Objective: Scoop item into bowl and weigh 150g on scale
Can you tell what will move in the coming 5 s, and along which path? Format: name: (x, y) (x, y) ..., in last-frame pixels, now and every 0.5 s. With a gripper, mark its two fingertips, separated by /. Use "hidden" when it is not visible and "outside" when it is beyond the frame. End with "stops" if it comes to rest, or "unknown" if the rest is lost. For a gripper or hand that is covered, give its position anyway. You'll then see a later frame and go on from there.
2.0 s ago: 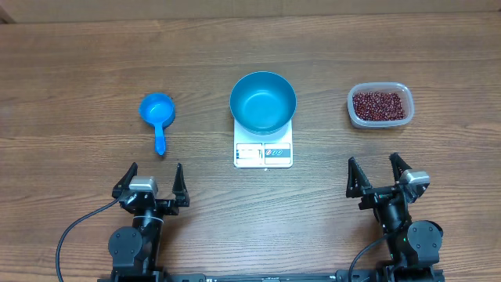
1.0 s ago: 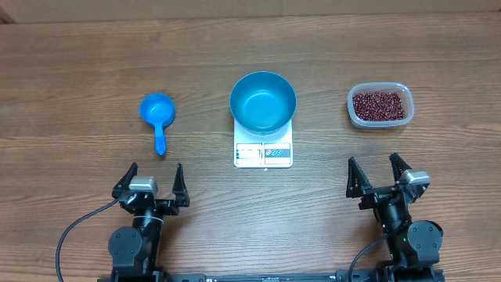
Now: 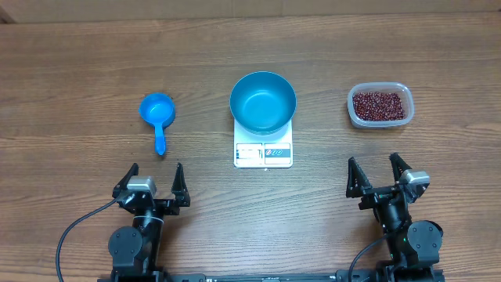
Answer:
blue measuring scoop: (157, 117) (157, 117) (157, 117) (157, 117) (157, 117) (157, 115) (155, 113) (155, 107) (180, 94) (216, 90) (221, 89)
robot's left gripper: (138, 165)/(179, 165) (133, 145)/(176, 145) (143, 107)/(184, 102) (132, 118)/(160, 105) (131, 126)/(149, 115) (146, 125)/(153, 121) (152, 121)/(152, 121) (140, 99)/(140, 99) (178, 95)/(178, 95) (210, 97)/(210, 96) (217, 98)/(217, 98)
robot's right gripper: (353, 159)/(391, 155) (353, 159)/(391, 155) (353, 159)/(391, 155) (353, 159)/(391, 155) (353, 159)/(391, 155) (353, 159)/(391, 155) (353, 159)/(391, 155) (353, 159)/(391, 155) (353, 159)/(391, 155) (364, 154)/(403, 155) (340, 166)/(361, 158)

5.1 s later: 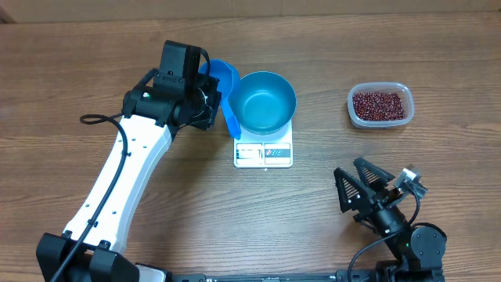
blue measuring scoop: (222, 89) (232, 91) (246, 96) (244, 96) (241, 95) (237, 94) (238, 94) (241, 95) (252, 95) (268, 96) (298, 105)
robot's left gripper: (217, 98)/(217, 98) (234, 104)/(234, 104) (243, 107)/(243, 107) (242, 107)/(242, 107) (237, 105)/(237, 105) (233, 104)/(233, 104) (237, 106)/(237, 105) (238, 107)/(237, 106) (239, 117)/(236, 95) (238, 108)/(242, 87) (233, 102)/(249, 94)
robot's right gripper: (338, 169)/(357, 159) (325, 132)/(339, 129) (290, 102)/(295, 111) (253, 116)/(259, 118) (254, 110)/(259, 111) (251, 110)/(256, 111) (255, 108)/(258, 109) (256, 108)/(256, 108) (261, 107)/(261, 107) (280, 106)/(280, 106) (311, 115)/(311, 115)

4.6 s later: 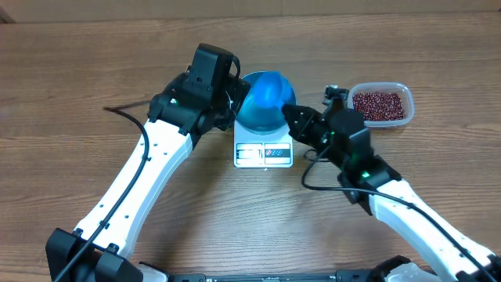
blue measuring scoop: (272, 96) (304, 108) (337, 119) (356, 124) (356, 125) (356, 125) (355, 126) stops
robot's left gripper: (235, 105)/(244, 86) (235, 103)/(253, 96) (246, 106)/(255, 104) (292, 146)/(294, 146) (286, 155)/(290, 155) (283, 163)/(283, 163) (268, 143)/(268, 143) (273, 146)/(273, 146) (272, 149)/(272, 149) (270, 152)/(270, 152) (269, 152)/(269, 152)
robot's right gripper: (287, 108)/(287, 108) (319, 116)/(319, 116) (347, 132)/(347, 132) (365, 134)/(365, 134) (366, 135)/(366, 135) (365, 135)/(366, 135) (364, 136)/(364, 136) stops

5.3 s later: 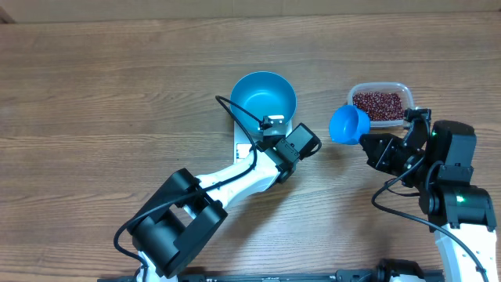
blue measuring scoop: (354, 130) (354, 130) (355, 127) (354, 127) (355, 127) (357, 127) (366, 120) (386, 98) (395, 99) stops
robot's left gripper: (270, 152)/(270, 152) (269, 151)/(269, 151) (273, 150)/(273, 150) (294, 134)/(294, 134) (253, 102)/(255, 102) (199, 106)/(207, 104) (184, 112)/(224, 102) (185, 111)/(225, 102) (213, 105)/(245, 125) (205, 116)/(236, 140) (204, 117)/(235, 142)
robot's right gripper: (363, 139)/(363, 139) (363, 139)/(363, 139) (364, 136)/(364, 136) (363, 136)/(363, 136) (358, 138)/(358, 138) (365, 139)/(365, 139) (375, 128)/(375, 128) (394, 104)/(394, 104) (399, 105)/(399, 105) stops

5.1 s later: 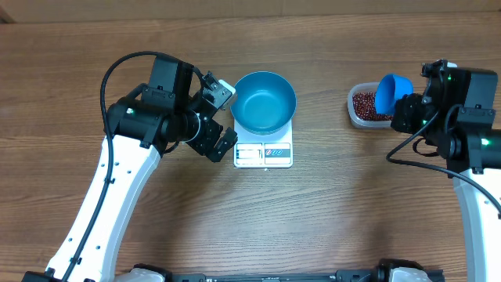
robot's left gripper: (204, 117)/(235, 142) (203, 122)/(234, 147) (198, 119)/(230, 147) (198, 126)/(230, 152) (199, 120)/(232, 147) stops
robot's right gripper: (399, 106)/(399, 106) (399, 106)/(399, 106) (399, 106)/(399, 106) (399, 106)/(399, 106) (399, 106)/(399, 106) (399, 106)/(399, 106) (399, 106)/(399, 106) (399, 106)/(399, 106) (399, 94)/(399, 94) (401, 102)/(401, 102) (401, 106)/(401, 106)

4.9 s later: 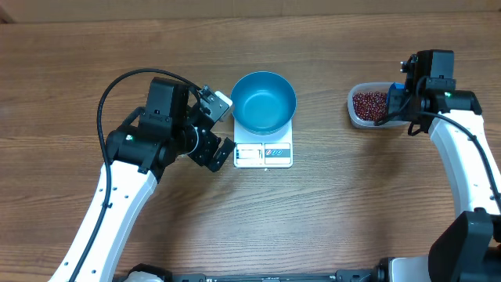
blue measuring scoop: (399, 100) (389, 101) (383, 102) (378, 103) (384, 103) (390, 103) (394, 95) (382, 86) (342, 91) (298, 96) (278, 95)
robot's right gripper: (402, 106)/(402, 106) (386, 115)/(386, 115) (377, 117)/(377, 117) (369, 121)/(369, 121) (369, 119)/(369, 119) (390, 115)/(390, 115) (401, 109)/(401, 109) (396, 99)/(396, 99) (352, 103)/(352, 103) (304, 106)/(304, 106) (283, 108)/(283, 108)

